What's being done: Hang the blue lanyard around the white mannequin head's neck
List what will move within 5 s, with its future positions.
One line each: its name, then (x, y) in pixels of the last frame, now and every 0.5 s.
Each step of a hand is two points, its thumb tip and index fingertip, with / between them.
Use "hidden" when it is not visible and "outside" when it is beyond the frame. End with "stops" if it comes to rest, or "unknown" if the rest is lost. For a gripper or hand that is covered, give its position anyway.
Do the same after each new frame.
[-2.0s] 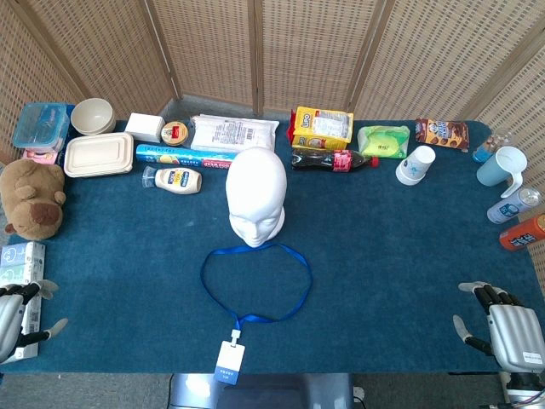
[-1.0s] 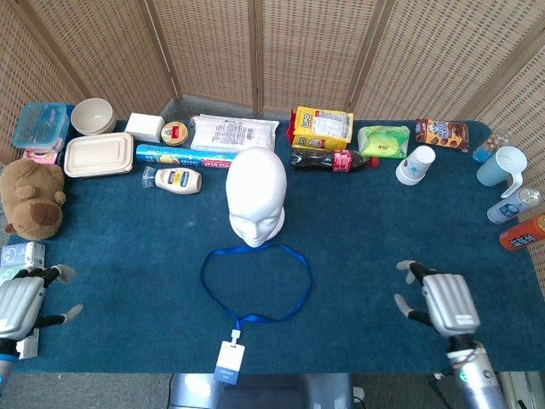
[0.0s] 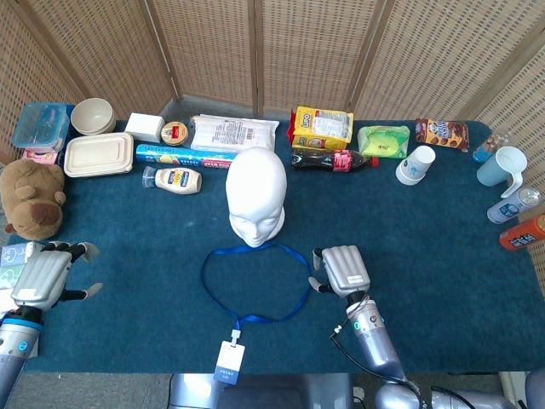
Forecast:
left robot hand: (102, 285)/(98, 253) (102, 286)/(99, 254) (101, 289)/(98, 256) (99, 291)/(97, 260) (102, 291)/(99, 259) (100, 291)/(98, 261) (100, 292)/(97, 261) (98, 294)/(95, 264) (103, 289)/(101, 259) (142, 275)/(141, 250) (180, 264)/(177, 249)
right robot hand: (309, 278)/(316, 269) (306, 276)/(313, 268) (304, 275)/(311, 265) (302, 273)/(308, 262) (307, 268)/(313, 258) (307, 266)/(312, 259) (305, 266)/(310, 260) (306, 267)/(308, 261) (307, 267)/(308, 263) stops

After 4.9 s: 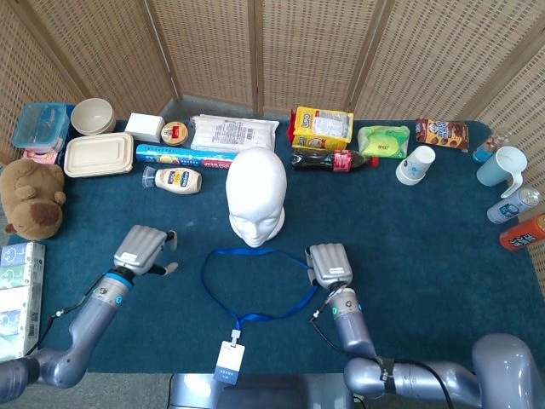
blue lanyard with badge: (252, 308) (253, 308) (254, 309) (254, 309) (255, 309) (255, 309) (255, 309) (254, 309) (247, 302) (239, 283) (234, 255)
left robot hand: (177, 264)/(175, 249) (195, 260)/(195, 249) (208, 259)/(206, 249) (214, 260)/(212, 250) (216, 257)/(214, 249) (216, 256)/(211, 251) (216, 255)/(211, 252) (211, 252)/(206, 249) (197, 243)/(192, 240) (190, 228)/(184, 226) (195, 207)/(188, 204)
right robot hand: (308, 270)/(310, 266) (310, 271)/(312, 267) (314, 271)/(315, 267) (314, 271)/(316, 268) (316, 272)/(318, 268) (319, 271)/(319, 268) (320, 271)/(320, 268) (317, 271)/(318, 268) (308, 272)/(310, 268) (300, 267)/(301, 262) (291, 247)/(292, 242)

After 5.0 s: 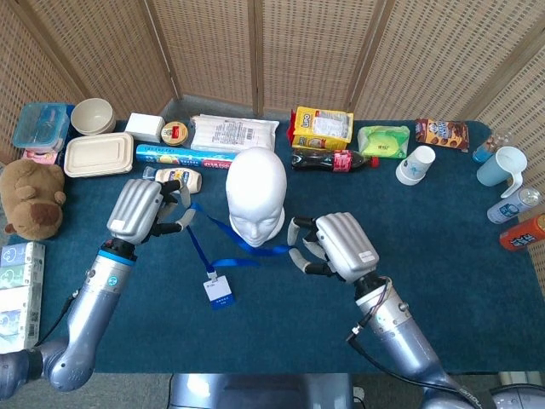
blue lanyard with badge: (233, 257) (245, 223) (258, 201) (264, 196) (265, 194) (263, 193) (258, 191) (255, 191) (255, 208) (250, 232) (244, 233)
left robot hand: (194, 209)/(187, 205) (208, 185)/(202, 182) (213, 168)/(206, 167) (213, 161)/(207, 161) (213, 161)/(207, 162) (211, 161)/(205, 162) (208, 160)/(202, 162) (207, 160)/(201, 162) (212, 166)/(206, 160) (219, 176)/(208, 150) (206, 185)/(192, 144)
right robot hand: (290, 250)/(291, 245) (300, 204)/(301, 199) (319, 165)/(320, 160) (332, 150)/(334, 145) (335, 144)/(336, 139) (327, 139)/(329, 134) (315, 135)/(317, 130) (308, 134)/(310, 130) (305, 138)/(309, 128) (302, 140)/(311, 118) (313, 142)/(325, 108)

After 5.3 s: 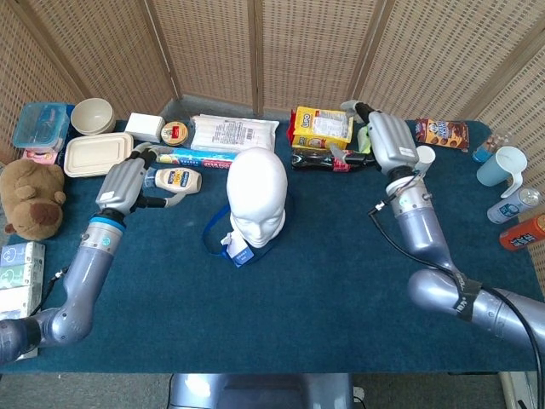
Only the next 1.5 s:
left robot hand: (186, 193)/(173, 151) (129, 235)/(119, 192) (79, 284)/(66, 243) (53, 316)/(39, 276)
right robot hand: (330, 145)/(341, 107) (375, 201)/(385, 163) (419, 262)/(432, 225) (454, 289)/(473, 251)

